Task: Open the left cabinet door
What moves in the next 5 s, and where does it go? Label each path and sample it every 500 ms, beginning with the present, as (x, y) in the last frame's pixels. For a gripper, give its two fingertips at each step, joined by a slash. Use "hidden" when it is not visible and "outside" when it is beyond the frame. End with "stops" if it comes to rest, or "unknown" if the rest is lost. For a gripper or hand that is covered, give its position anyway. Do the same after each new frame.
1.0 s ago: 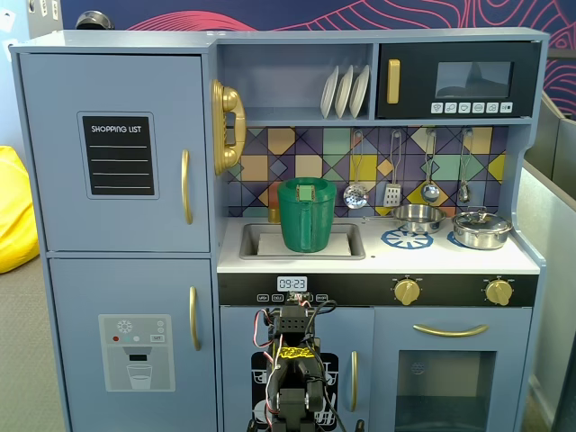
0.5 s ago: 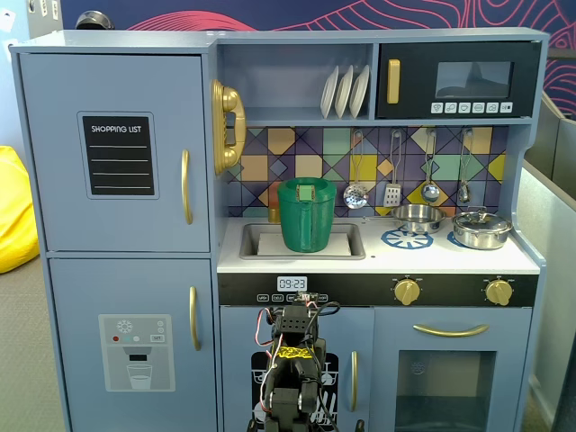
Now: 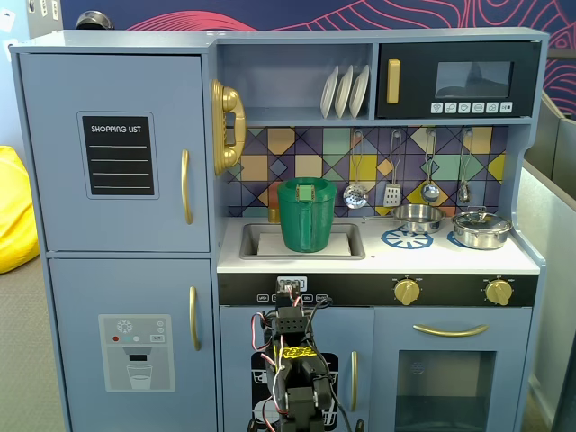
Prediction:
blue cabinet door with shopping list: (120, 156) (120, 156) (120, 156) (120, 156) (120, 156) (116, 159) (112, 162) (111, 162) (111, 163) (93, 169) (86, 172)
gripper: (295, 362)/(294, 362) (255, 289)/(255, 289) (228, 220)/(226, 221) (209, 203)/(200, 206) (197, 191)/(184, 195) (161, 191)/(150, 198) (164, 187)/(154, 194) (216, 185)/(204, 190) (217, 196)/(206, 199) (168, 199)/(159, 205) (182, 196)/(174, 200)

